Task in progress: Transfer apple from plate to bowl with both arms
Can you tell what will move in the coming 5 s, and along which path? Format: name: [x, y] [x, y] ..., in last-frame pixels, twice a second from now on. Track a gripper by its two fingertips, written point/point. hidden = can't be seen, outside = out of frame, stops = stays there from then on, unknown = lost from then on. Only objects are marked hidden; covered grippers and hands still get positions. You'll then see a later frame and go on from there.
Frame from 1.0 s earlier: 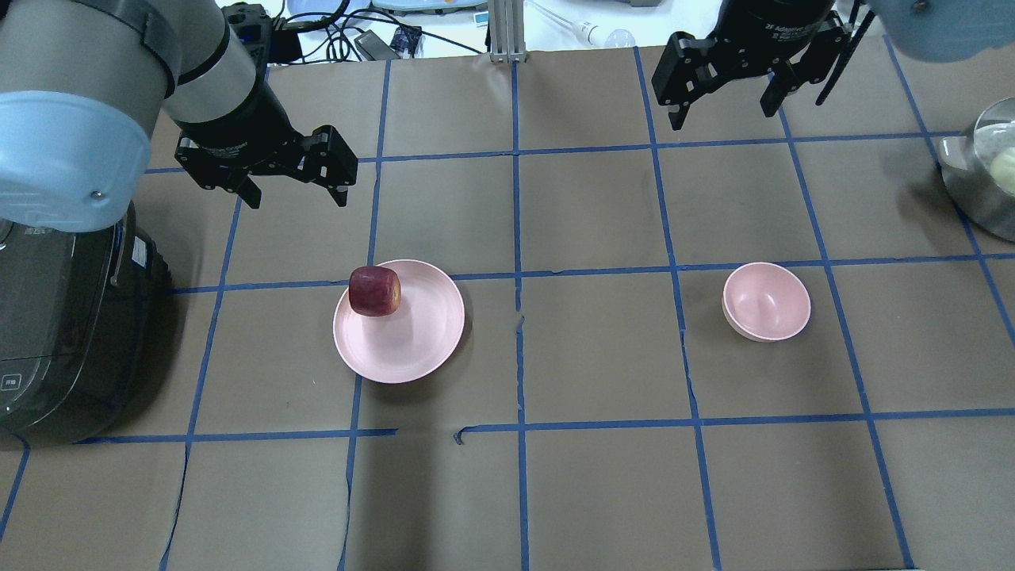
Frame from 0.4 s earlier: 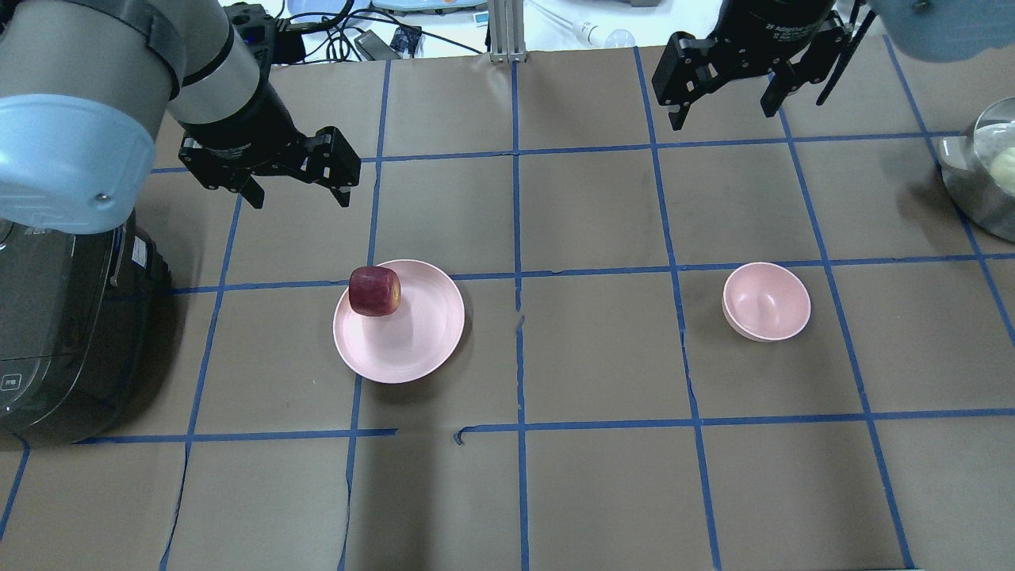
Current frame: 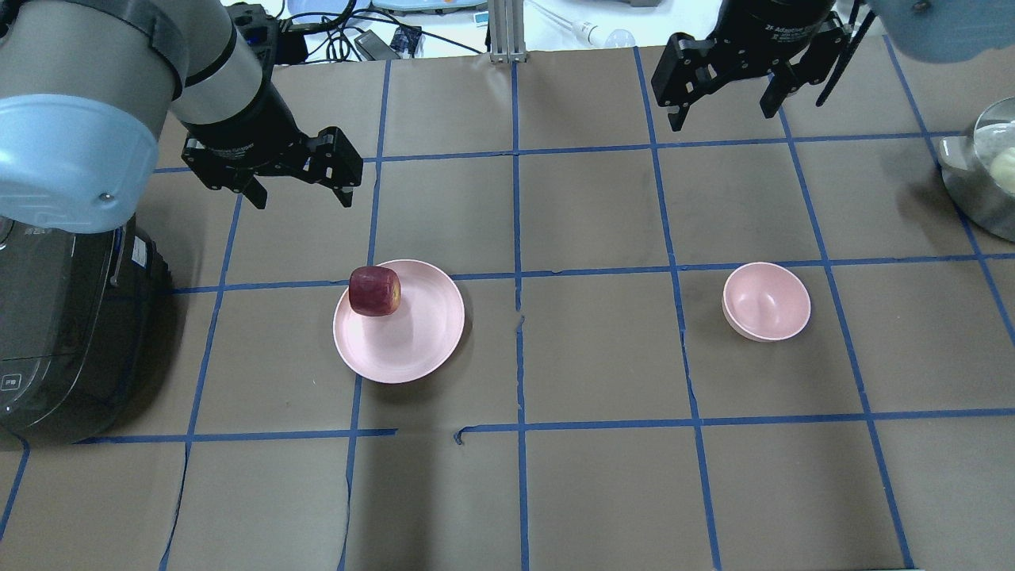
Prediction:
red apple: [374, 290] [374, 290] [374, 290] [374, 290] [374, 290] [374, 290] [374, 290] [375, 290] [389, 277] [403, 265] [442, 269]
small pink bowl: [766, 301] [766, 301] [766, 301] [766, 301] [766, 301] [766, 301] [766, 301] [764, 301] [713, 295] [662, 289] [607, 316]
robot's left gripper: [268, 203]/[346, 200] [271, 204]/[349, 201] [269, 199]/[347, 196] [265, 198]/[343, 195] [281, 211]/[356, 208] [325, 246]/[388, 243] [342, 271]/[400, 269] [352, 286]/[407, 284] [361, 283]/[400, 282] [384, 265]/[425, 262] [424, 268]/[466, 264]
robot's right gripper: [677, 122]/[761, 111] [676, 124]/[761, 113] [677, 129]/[761, 118] [677, 133]/[760, 123] [689, 150]/[771, 142] [752, 229]/[823, 225] [783, 297]/[843, 297] [775, 323]/[806, 322] [781, 308]/[785, 308] [698, 290]/[702, 290] [634, 318]/[637, 318]

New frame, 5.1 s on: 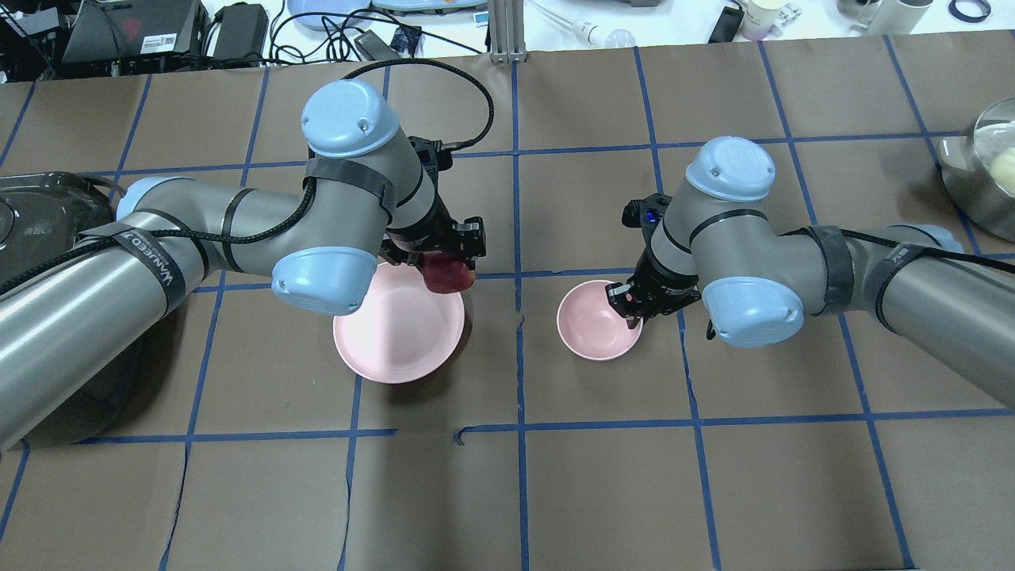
red apple: [447, 270] [489, 275] [547, 280] [586, 293] [603, 313] [601, 326] [596, 317] stops
robot's left gripper: [429, 269]/[471, 264] [466, 274]/[509, 265] [526, 282]/[569, 267] [572, 294]/[614, 277] [579, 307]/[622, 292] [559, 304]/[618, 286] [511, 265]/[573, 250] [369, 228]/[438, 221] [235, 189]/[311, 183] [204, 183]/[285, 179] [205, 184]/[285, 180]
robot's right gripper: [631, 319]/[635, 319] [630, 268]/[677, 264] [656, 177]/[732, 171] [677, 122]/[765, 115] [676, 122]/[765, 114] [675, 123]/[763, 115] stops

